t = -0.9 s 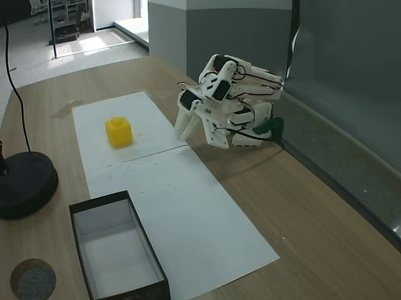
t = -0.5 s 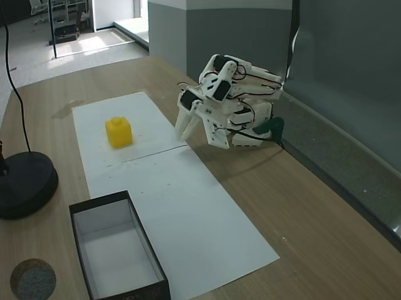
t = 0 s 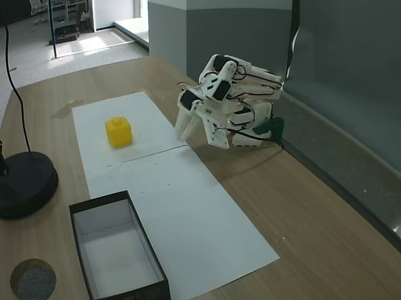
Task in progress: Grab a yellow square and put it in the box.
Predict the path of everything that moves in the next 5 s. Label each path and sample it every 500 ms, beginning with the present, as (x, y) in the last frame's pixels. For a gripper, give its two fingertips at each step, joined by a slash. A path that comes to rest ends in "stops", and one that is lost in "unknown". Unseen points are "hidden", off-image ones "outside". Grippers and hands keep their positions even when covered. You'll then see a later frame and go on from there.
yellow block: (118, 132) (118, 132) (118, 132) (118, 132) (118, 132) (119, 132) (144, 109) (147, 127) (120, 187) (116, 228) (120, 273)
gripper: (180, 141)/(180, 141) (154, 95)/(148, 85) (141, 80)/(118, 60) (131, 115)/(101, 114) (133, 126)/(106, 127) (128, 134)/(116, 134) (117, 102)/(101, 99) (144, 134)/(133, 129) (124, 198)/(110, 201) (118, 199)/(90, 202) (133, 151)/(131, 151)

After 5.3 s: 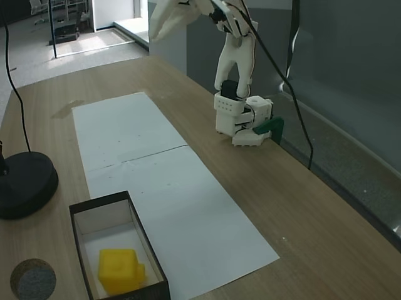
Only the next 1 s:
gripper: (152, 42)/(152, 41) (191, 27)/(191, 27) (163, 72)/(163, 72)

